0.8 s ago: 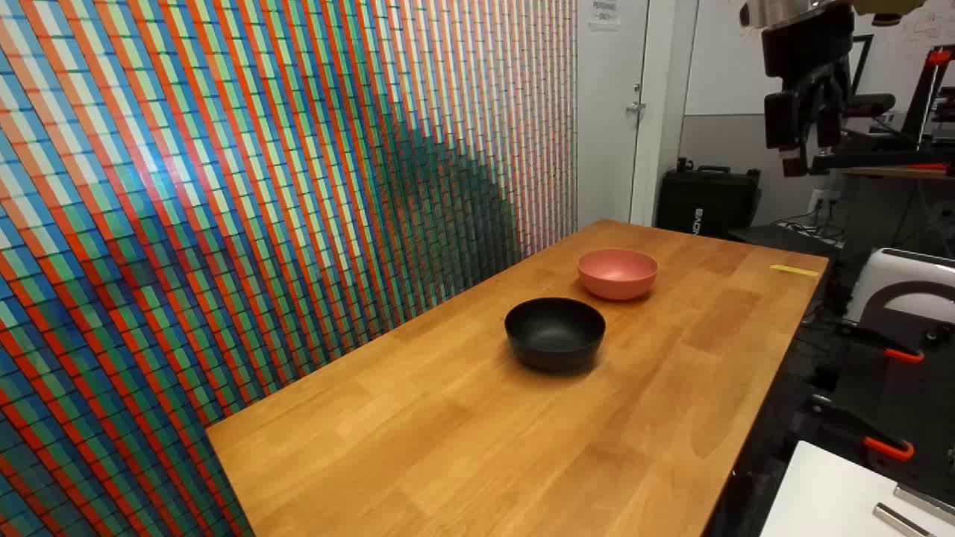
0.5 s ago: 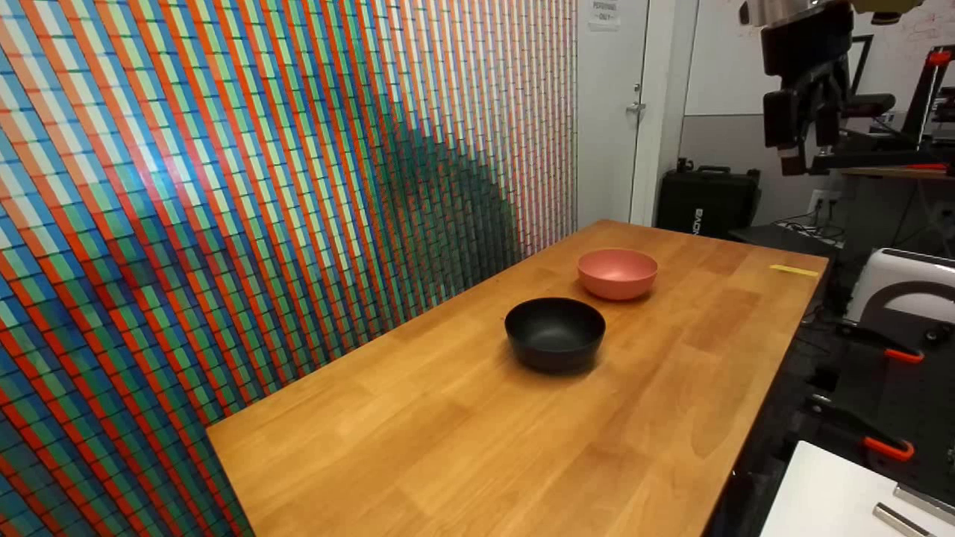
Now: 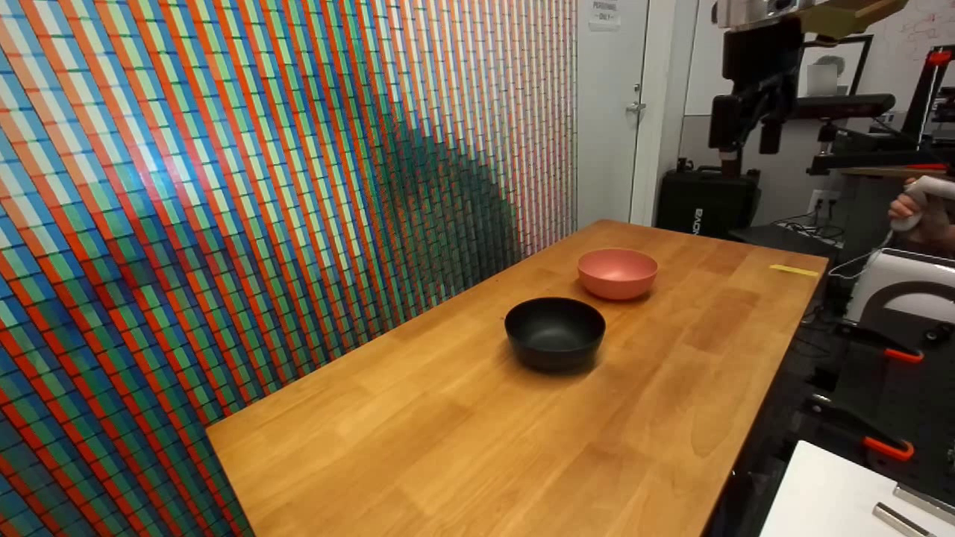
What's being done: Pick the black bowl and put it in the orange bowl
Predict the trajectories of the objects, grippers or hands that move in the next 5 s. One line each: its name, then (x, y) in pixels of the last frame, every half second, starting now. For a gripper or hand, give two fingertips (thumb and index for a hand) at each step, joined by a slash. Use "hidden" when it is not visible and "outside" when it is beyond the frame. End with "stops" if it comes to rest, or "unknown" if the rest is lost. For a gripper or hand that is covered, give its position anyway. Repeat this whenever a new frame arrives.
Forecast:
black bowl: (555, 334) (555, 334) (555, 334) (555, 334) (558, 335) (557, 334) (548, 313) (548, 271) (574, 237) (604, 231) (608, 240)
human hand: (910, 182)/(892, 206) (847, 237)/(835, 255) (843, 269)/(830, 286) (847, 294)/(833, 306) (855, 299)/(841, 305) (860, 281)/(847, 294) (864, 249)/(848, 266) (871, 227)/(854, 244) (892, 227)/(875, 243) (904, 237)/(888, 253) (887, 246)/(871, 262)
gripper: (767, 153)/(732, 176) (659, 186)/(620, 202) (620, 258)/(582, 277) (610, 292)/(575, 314) (610, 320)/(586, 338) (596, 327)/(589, 332) (583, 305)/(580, 307) (582, 253)/(580, 254) (608, 220)/(606, 220) (654, 219)/(652, 219) (668, 234)/(666, 235)

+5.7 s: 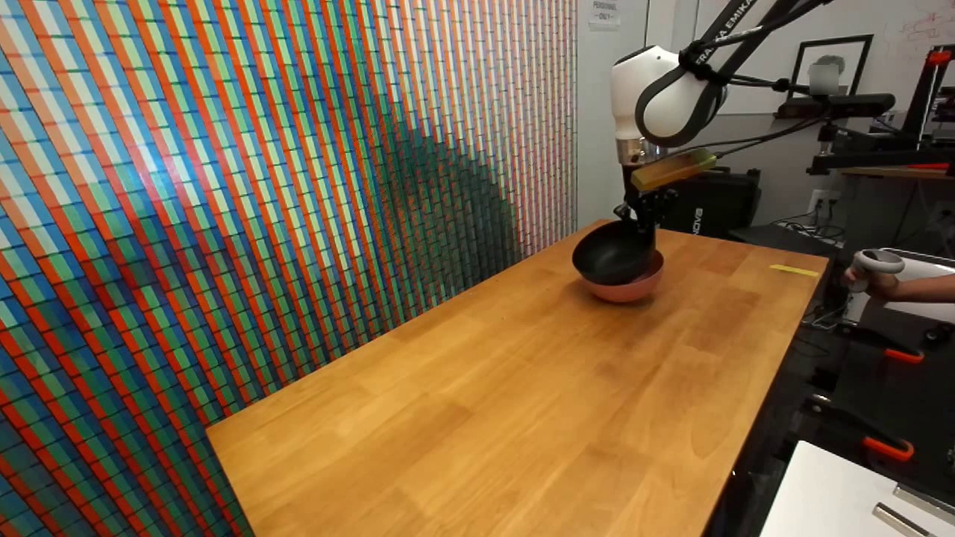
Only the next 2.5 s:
human hand: (861, 258)/(846, 274) (883, 221)/(867, 235) (905, 183)/(888, 195) (915, 149)/(899, 158) (917, 140)/(902, 147) outside
gripper: (651, 241)/(649, 241) (653, 241)/(643, 245) (639, 206)/(606, 213) (643, 149)/(605, 154) (665, 114)/(636, 123) (666, 112)/(638, 122)

